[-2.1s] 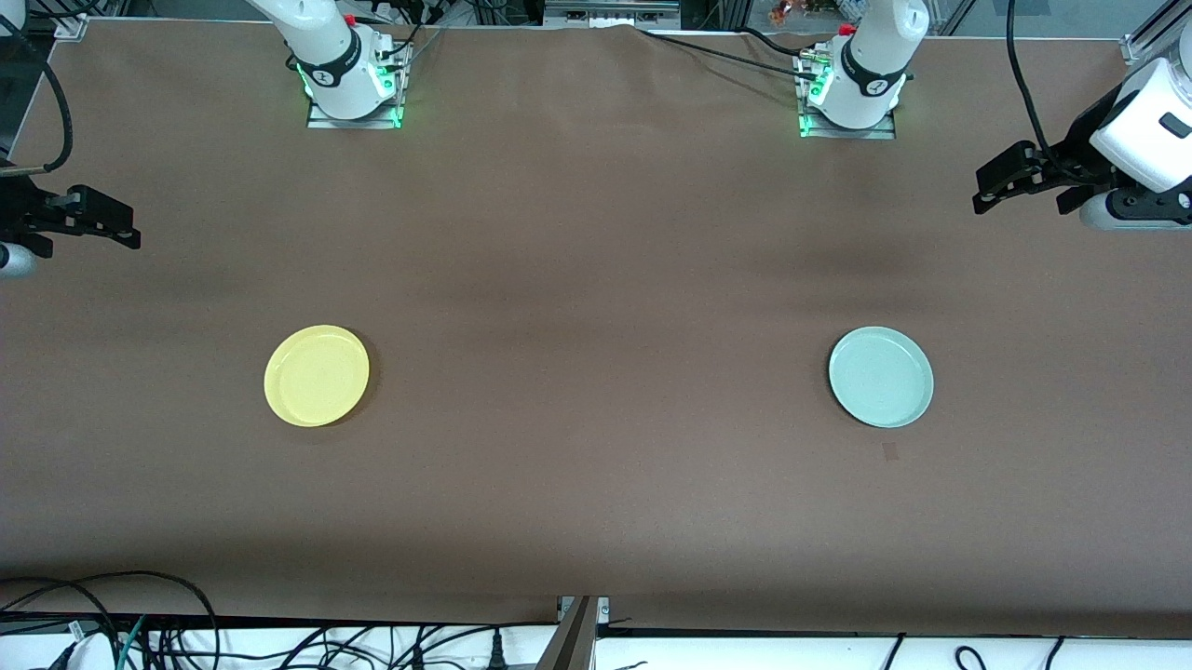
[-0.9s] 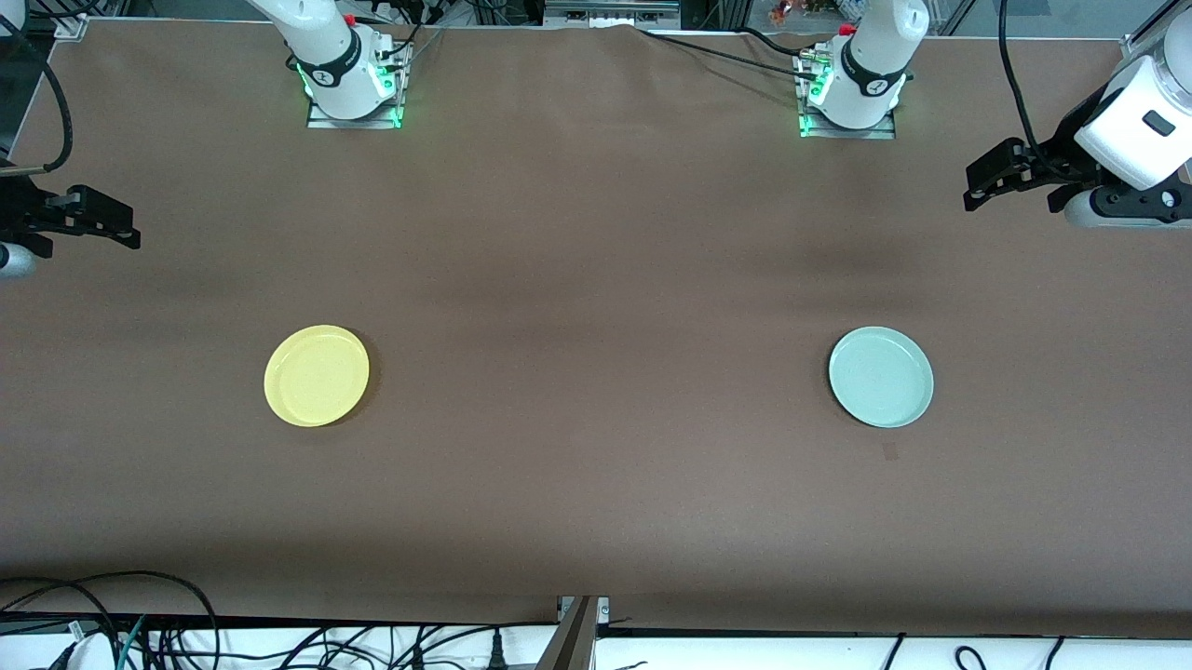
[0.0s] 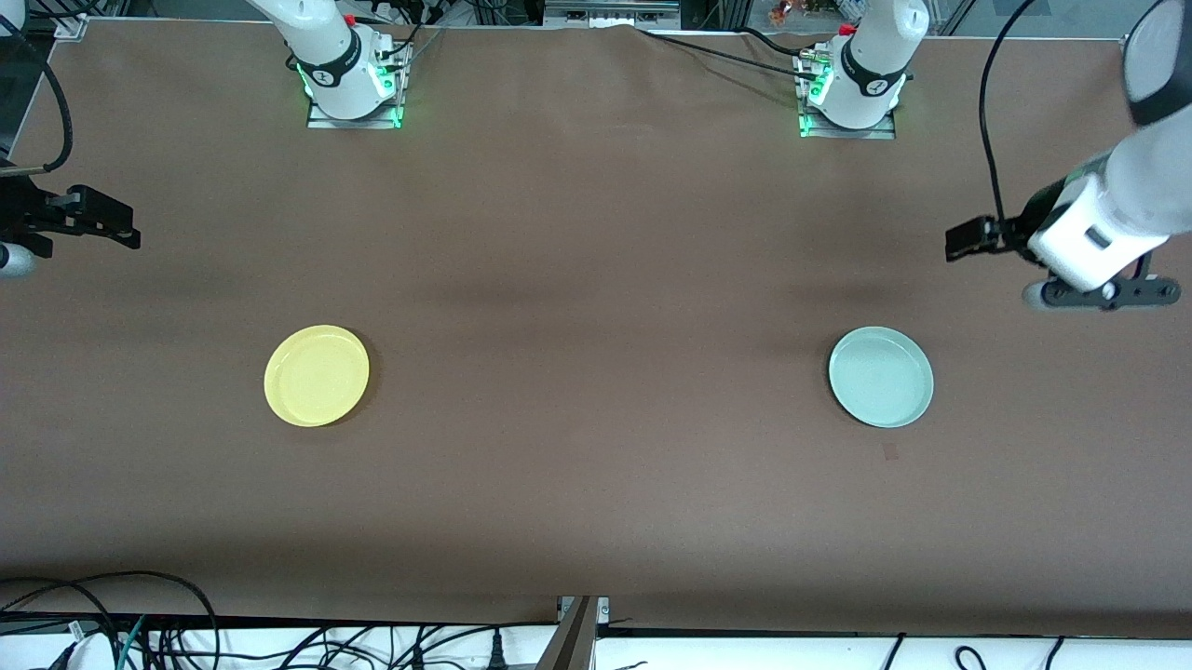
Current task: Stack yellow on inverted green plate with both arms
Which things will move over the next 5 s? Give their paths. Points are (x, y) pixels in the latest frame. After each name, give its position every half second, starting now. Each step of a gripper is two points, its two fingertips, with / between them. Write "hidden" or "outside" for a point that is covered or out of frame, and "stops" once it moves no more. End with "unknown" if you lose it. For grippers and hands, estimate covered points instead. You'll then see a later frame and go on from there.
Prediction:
pale green plate: (881, 376) (881, 376) (881, 376) (881, 376) (881, 376) (881, 376) (877, 374) (869, 370) (861, 365) (827, 355) (757, 337)
robot's left gripper: (951, 250)/(1023, 249) (948, 307)/(1015, 307) (928, 347)/(981, 351) (905, 346)/(953, 349) (907, 354)/(951, 357) (915, 358)/(939, 360) (915, 361)/(933, 362) (924, 364)/(927, 365) (927, 370)/(928, 370) (885, 368)/(887, 368) (810, 327)/(812, 327)
robot's right gripper: (53, 249)/(133, 241) (52, 249)/(133, 241) (53, 250)/(133, 243) (71, 261)/(148, 253) (83, 268)/(158, 260) (90, 274)/(163, 267) (85, 274)/(157, 269) (103, 292)/(171, 287) (132, 329)/(193, 326) (193, 349)/(243, 350) (212, 358)/(259, 360)

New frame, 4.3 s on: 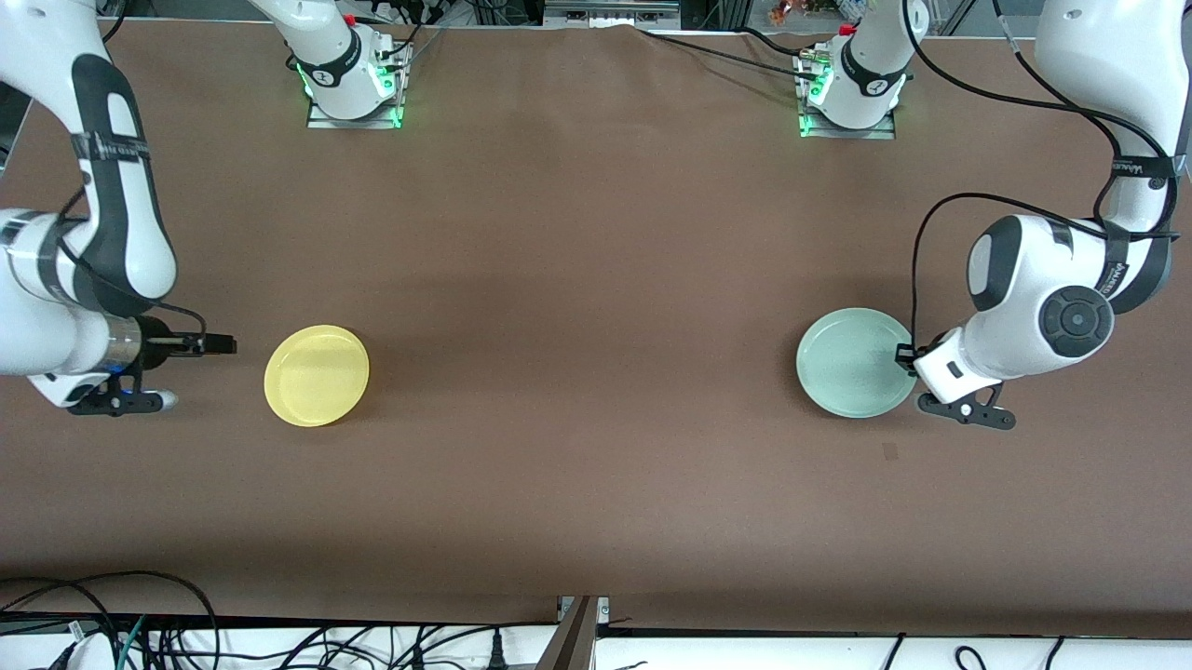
yellow plate: (317, 376) (317, 376) (317, 376) (315, 375) (312, 372) (309, 370) (305, 369) (306, 365) (332, 354) (387, 341) (449, 336)
pale green plate: (857, 363) (787, 345) (717, 327) (669, 330) (656, 365) (643, 389) (617, 371) (603, 362) stops
robot's left gripper: (910, 370)/(912, 371) (854, 348)/(856, 349) (751, 313)/(753, 313) (684, 318)/(685, 318) (667, 353)/(668, 353) (655, 373)/(656, 373) (614, 345)/(617, 344) (564, 304)/(587, 298) (507, 300)/(552, 301) (518, 344)/(571, 333) (574, 361)/(628, 339)
robot's right gripper: (178, 349)/(231, 348) (201, 354)/(249, 355) (226, 355)/(271, 358) (241, 357)/(283, 360) (256, 361)/(275, 362) (266, 363)/(268, 363) (256, 364)/(258, 364) (249, 363)/(250, 363) (277, 353)/(278, 353) (334, 343)/(335, 343) (393, 341)/(394, 341)

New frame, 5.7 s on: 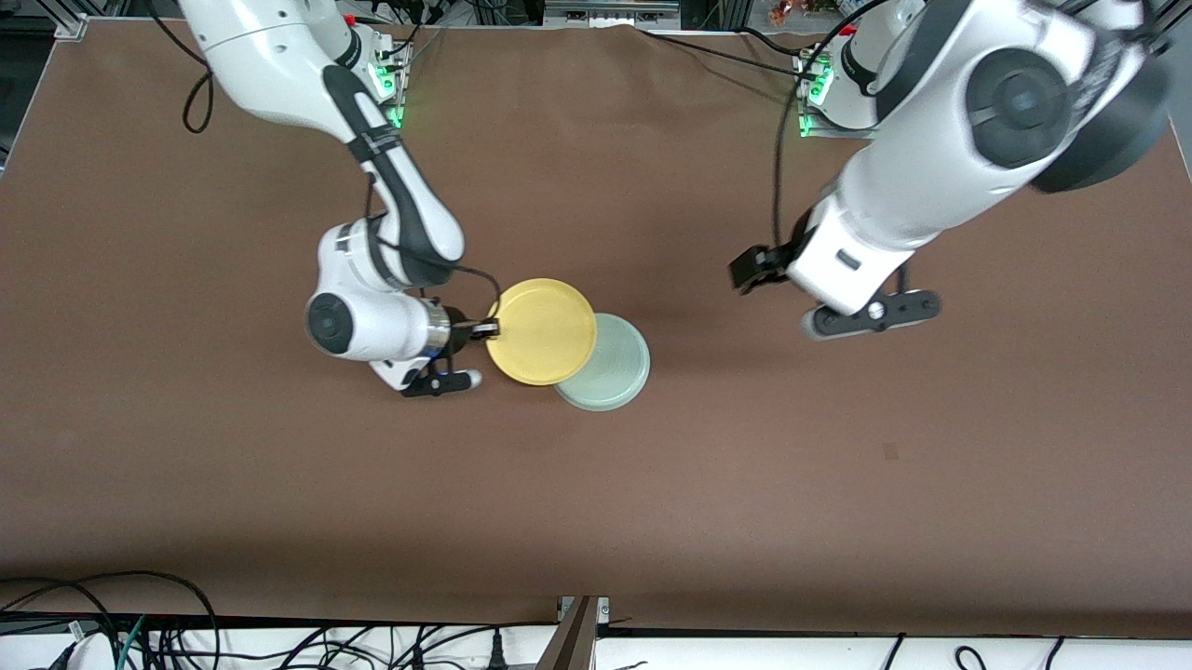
yellow plate: (542, 331) (567, 336) (590, 341) stops
robot's left gripper: (741, 284)/(810, 275) (866, 218)/(941, 223) (952, 196)/(1032, 207) (979, 237)/(1053, 247) (996, 245)/(1071, 253) (1004, 256)/(1080, 263) (1008, 260)/(1084, 266) (1017, 260)/(1094, 266) (1073, 262)/(1147, 262) (1065, 263)/(1138, 264) (1061, 266)/(1135, 267)
robot's right gripper: (489, 335)/(491, 335) (534, 335)/(536, 335) (540, 340)/(541, 339) (546, 341)/(547, 341) (546, 342)/(547, 341) (547, 344)/(549, 344) (543, 346)/(557, 346) (474, 365)/(523, 361) (372, 367)/(429, 359) (228, 319)/(290, 310) (69, 242)/(141, 235)

